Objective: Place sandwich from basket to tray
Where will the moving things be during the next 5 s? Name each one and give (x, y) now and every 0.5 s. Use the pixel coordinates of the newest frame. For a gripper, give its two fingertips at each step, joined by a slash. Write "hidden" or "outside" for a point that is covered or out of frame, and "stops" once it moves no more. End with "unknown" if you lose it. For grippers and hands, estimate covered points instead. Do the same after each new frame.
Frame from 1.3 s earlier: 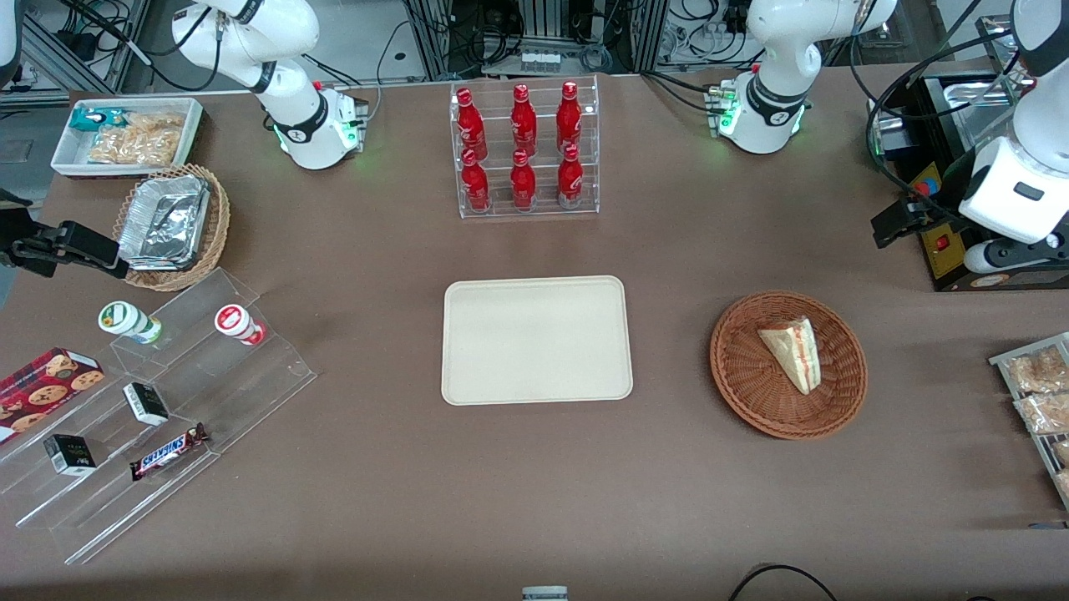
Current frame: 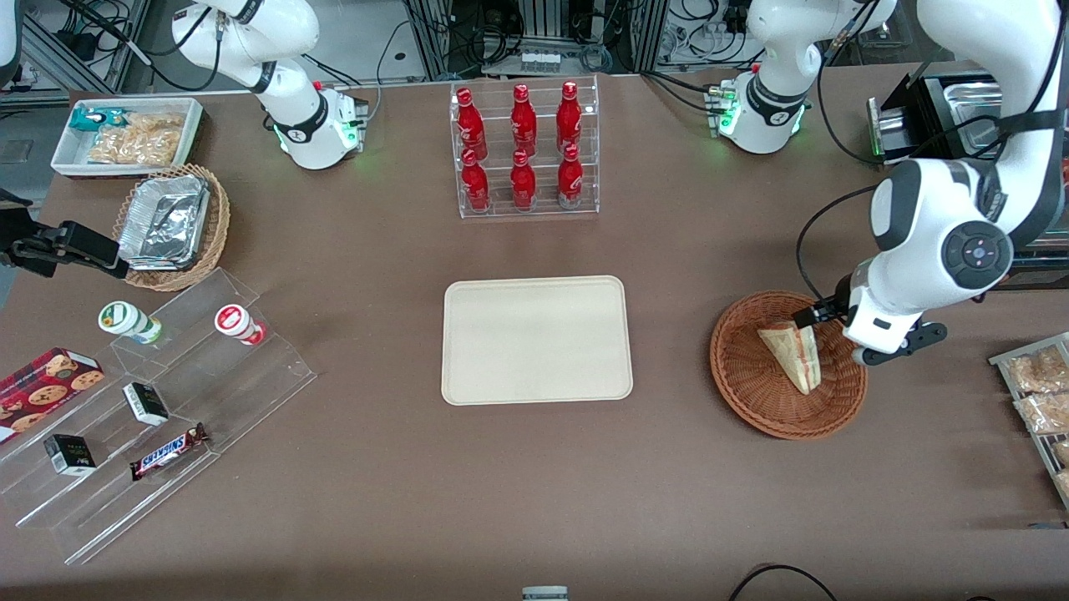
wrapped triangular sandwich: (795, 352) (795, 355) (797, 361) (801, 370) (805, 378) (715, 363) (613, 345) (556, 339) (546, 345) (536, 350) (534, 347)
right gripper: (828, 352)/(859, 344) (803, 358)/(831, 348) (790, 364)/(817, 354) (794, 373)/(820, 363) (798, 381)/(823, 371) (706, 366)/(730, 359) (603, 348)/(626, 345) (545, 342)/(568, 341) (534, 349)/(558, 348) (528, 356)/(554, 354) (590, 357)/(622, 351)

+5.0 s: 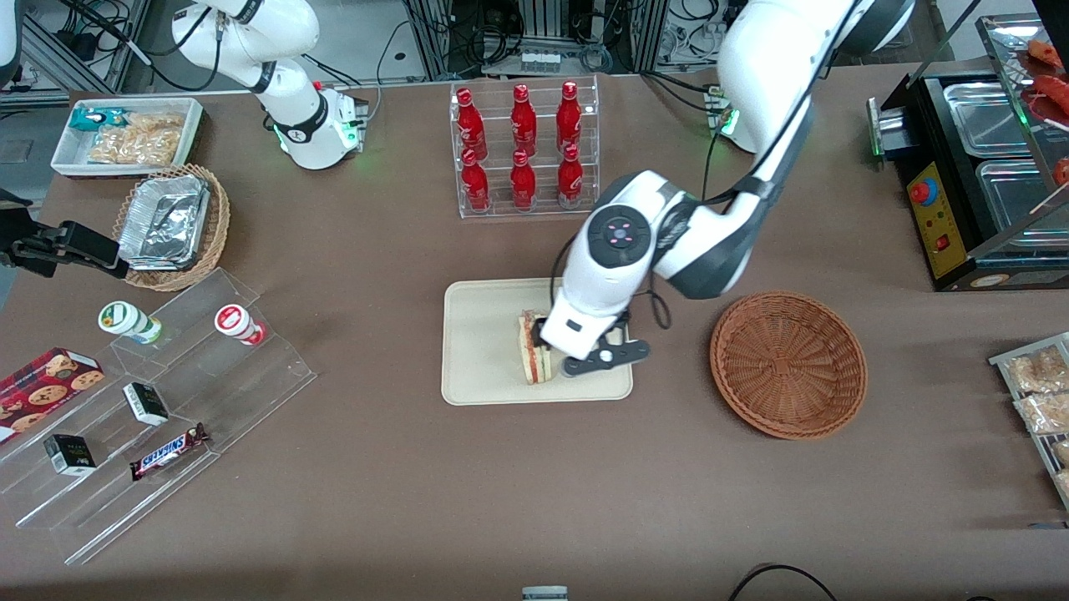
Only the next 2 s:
right gripper: (573, 356)/(605, 351) (769, 367)/(804, 359) (840, 333)/(871, 326) (910, 300)/(938, 294) (969, 272)/(994, 267)

